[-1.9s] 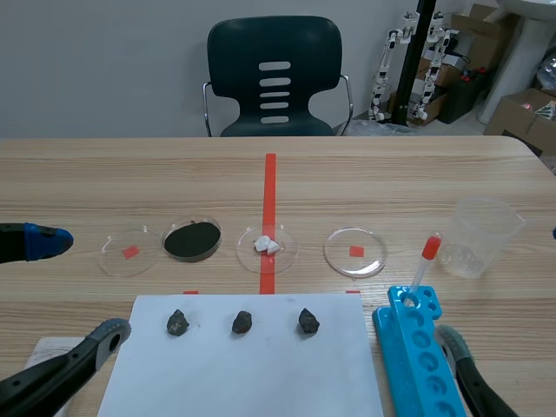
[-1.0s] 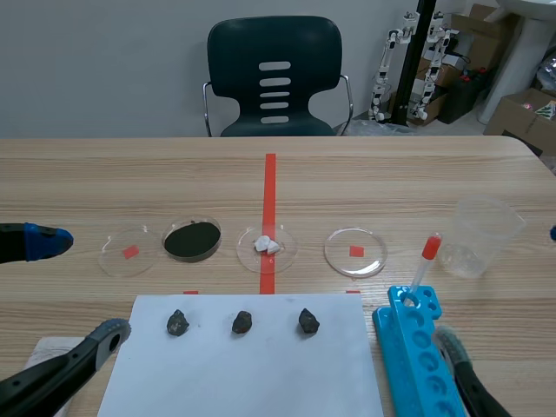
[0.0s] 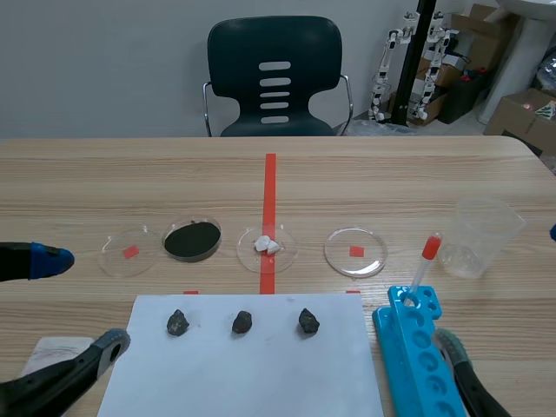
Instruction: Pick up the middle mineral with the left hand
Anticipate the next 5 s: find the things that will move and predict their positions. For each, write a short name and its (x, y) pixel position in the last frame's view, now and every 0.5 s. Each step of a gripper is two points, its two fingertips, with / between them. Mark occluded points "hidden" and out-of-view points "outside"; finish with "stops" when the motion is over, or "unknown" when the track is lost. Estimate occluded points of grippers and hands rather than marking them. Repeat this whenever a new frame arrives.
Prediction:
robot's left gripper: (69, 266)/(117, 329) (129, 281)/(176, 325) (164, 283)/(220, 307) (166, 283)/(226, 294) (194, 305)/(252, 315) (224, 303)/(283, 314) (222, 315)/(280, 325) (217, 317)/(274, 328) (221, 314)/(264, 321) (228, 318)/(254, 323) (237, 320)/(246, 322)

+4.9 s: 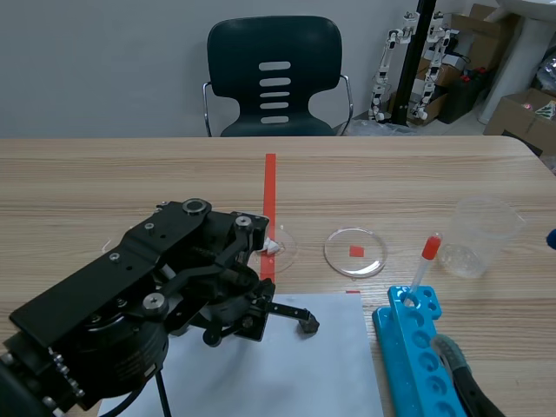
dark gray mineral rock: hidden hidden hidden (224, 223) (218, 218) (171, 246) (154, 246) (153, 231) stops
robot's left gripper: (236, 320)/(247, 322) (237, 320)/(246, 322) (241, 284)/(251, 286) (217, 230)/(227, 233) (204, 225)/(216, 233) (154, 257)/(165, 265) (140, 250)/(151, 258) (140, 237)/(152, 246) (140, 230)/(152, 239) stops

